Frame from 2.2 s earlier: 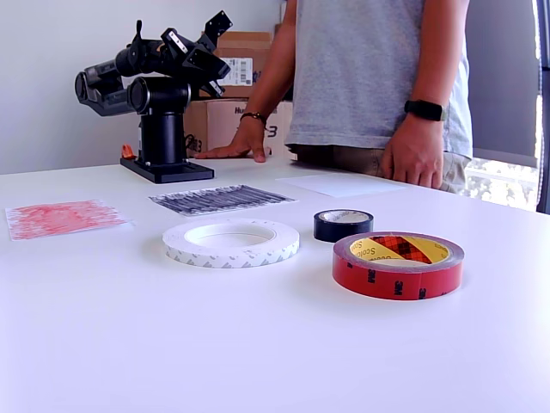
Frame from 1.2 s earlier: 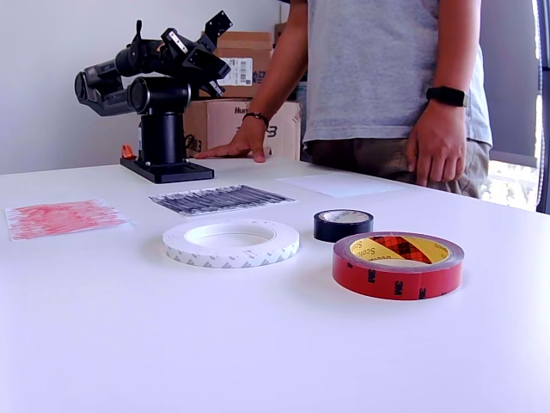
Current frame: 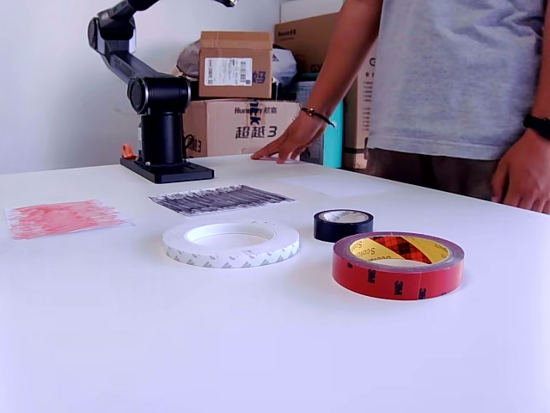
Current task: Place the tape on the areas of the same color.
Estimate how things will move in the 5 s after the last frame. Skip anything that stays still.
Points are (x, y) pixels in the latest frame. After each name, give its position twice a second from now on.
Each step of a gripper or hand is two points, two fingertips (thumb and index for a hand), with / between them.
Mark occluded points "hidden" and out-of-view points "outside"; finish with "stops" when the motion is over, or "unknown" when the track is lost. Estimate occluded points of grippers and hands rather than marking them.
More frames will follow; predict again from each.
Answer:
black robot gripper: outside outside outside outside outside (257, 30)/(264, 30) (258, 74)/(266, 73) (274, 127)/(289, 126) (294, 177)/(327, 175) (304, 213)/(338, 211) (302, 216)/(335, 214)
hand with bracelet on the left: (280, 163)/(252, 157) (312, 167)/(280, 161) (315, 168)/(278, 162) stops
hand with watch on the right: (496, 200)/(508, 207) (536, 212)/(548, 217) outside outside outside outside outside outside outside outside outside

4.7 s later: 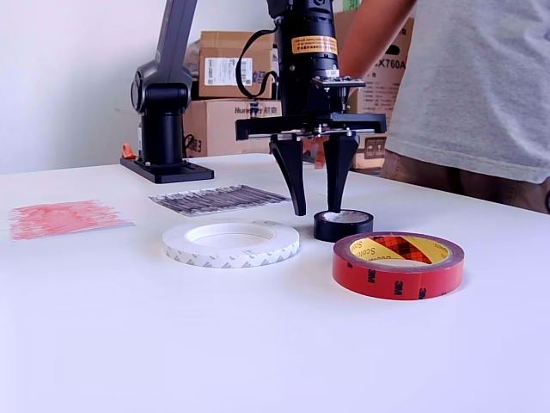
black tape roll: (343, 225) (343, 225) (339, 225) (345, 218) (284, 173) (231, 145) (215, 179) (217, 190) (221, 191) (225, 192) (226, 192)
black robot gripper: (300, 215)/(334, 213) (303, 217)/(336, 214) (302, 236)/(333, 232) (315, 230)/(331, 227) (257, 183)/(270, 181) (206, 154)/(217, 152) (194, 188)/(205, 187) (197, 198)/(210, 197) (195, 192)/(220, 190) (194, 186)/(231, 184) (205, 147)/(246, 147)

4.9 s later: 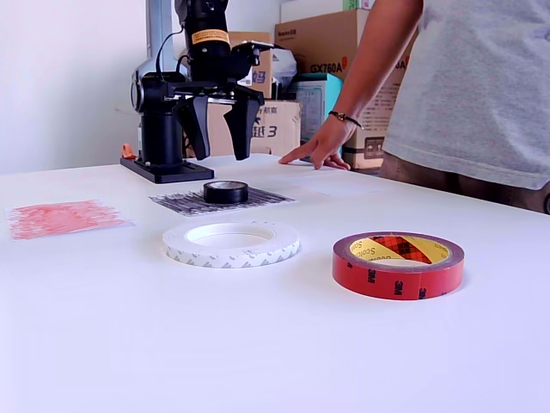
white tape roll: (231, 244) (231, 244) (231, 244) (231, 244) (234, 242) (263, 235) (373, 214) (373, 214) (373, 214) (373, 214) (365, 217)
black robot gripper: (203, 159)/(242, 159) (214, 97)/(260, 100) (240, 75)/(295, 76) (238, 56)/(306, 52) (232, 121)/(302, 116) (228, 198)/(297, 195) (229, 231)/(296, 226) (269, 191)/(331, 188) (270, 129)/(324, 129) (289, 99)/(334, 101) (305, 136)/(348, 135)
hand with bracelet on the left: (316, 168)/(279, 162) (316, 168)/(279, 162) (317, 168)/(280, 162) (329, 167)/(288, 162) (337, 167)/(292, 163) (342, 168)/(295, 163) stops
hand with watch on the right: outside outside outside (384, 176)/(374, 189) (339, 191)/(314, 208) (316, 202)/(279, 223) (412, 181)/(377, 191) (449, 189)/(445, 195) (455, 191)/(457, 197) (472, 198)/(475, 205) (471, 212)/(442, 213)

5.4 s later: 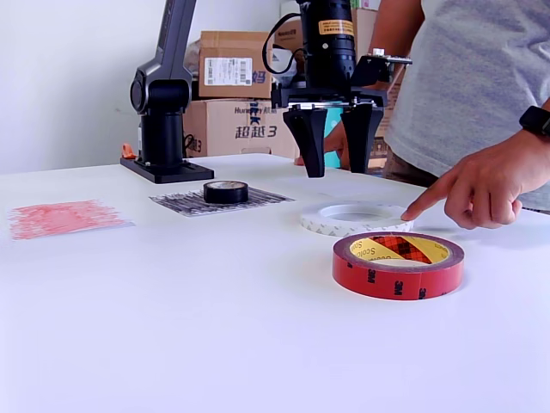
white tape roll: (357, 220) (311, 229) (289, 234) (283, 238) (282, 238) (282, 238) (282, 238) (282, 238) (266, 237) (264, 216) (266, 189)
black robot gripper: (316, 177)/(358, 173) (299, 200)/(346, 194) (299, 199)/(348, 194) (310, 183)/(360, 179) (248, 185)/(310, 180) (209, 194)/(274, 191) (187, 211)/(252, 208) (190, 234)/(253, 231) (193, 237)/(229, 235) (196, 217)/(224, 214) (198, 191)/(227, 188)
hand with bracelet on the left: (345, 169)/(296, 163) (346, 169)/(296, 163) (347, 169)/(295, 163) (347, 169)/(295, 163) (347, 170)/(295, 163) (347, 170)/(295, 163) (347, 170)/(295, 163) (347, 170)/(295, 163) (346, 169)/(295, 163) (387, 178)/(357, 174) (438, 189)/(433, 188)
hand with watch on the right: (466, 224)/(404, 219) (428, 230)/(340, 233) (454, 223)/(391, 230) (521, 207)/(518, 214) outside outside outside outside outside outside outside

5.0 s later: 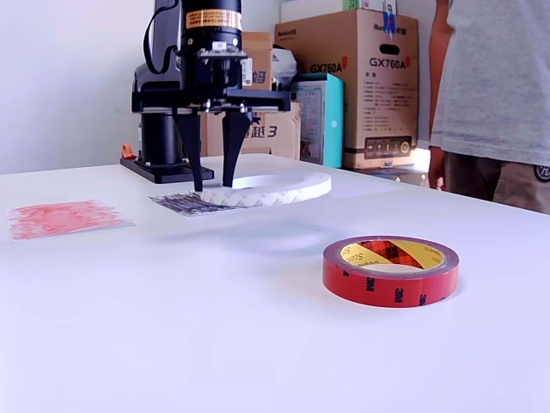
white tape roll: (266, 189) (338, 141) (393, 141) (360, 146) (340, 159) (330, 176) (326, 183) stops
black robot gripper: (198, 191)/(227, 188) (289, 147)/(312, 142) (370, 147)/(382, 143) (338, 153)/(350, 150) (325, 160)/(335, 157) (324, 166)/(331, 164) (327, 167)/(334, 165) (341, 161)/(348, 159) (349, 156)/(357, 154) (348, 154)/(358, 152) (305, 125)/(322, 123)
hand with bracelet on the left: (438, 189)/(433, 188) (455, 193)/(445, 192) (473, 197)/(457, 194) (473, 197)/(460, 195) (471, 197)/(460, 195) (469, 196)/(458, 195) stops

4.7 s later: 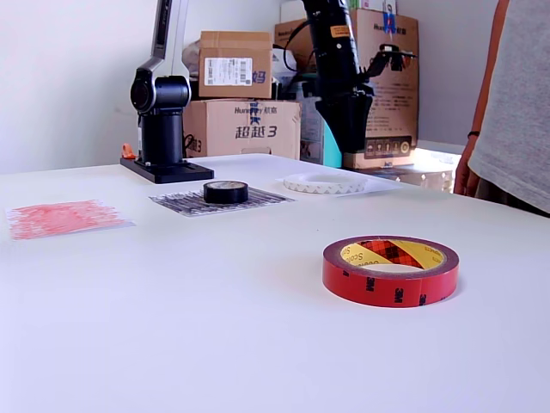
red tape roll: (391, 271) (391, 271) (389, 271) (413, 240) (388, 214) (379, 209) stops
black robot gripper: (348, 153)/(358, 151) (277, 106)/(297, 105) (268, 82)/(297, 81) (310, 126)/(341, 123) (352, 161)/(379, 158) (361, 152)/(382, 150) (362, 134)/(378, 132) (376, 96)/(386, 94) (351, 67)/(360, 66) (326, 104)/(335, 103) (325, 135)/(333, 134)
hand with watch on the right: outside outside (412, 229)/(465, 266) (450, 231)/(481, 253) (419, 210)/(437, 226) (443, 201)/(458, 215) (486, 195)/(500, 208) (520, 192)/(535, 203) outside outside outside

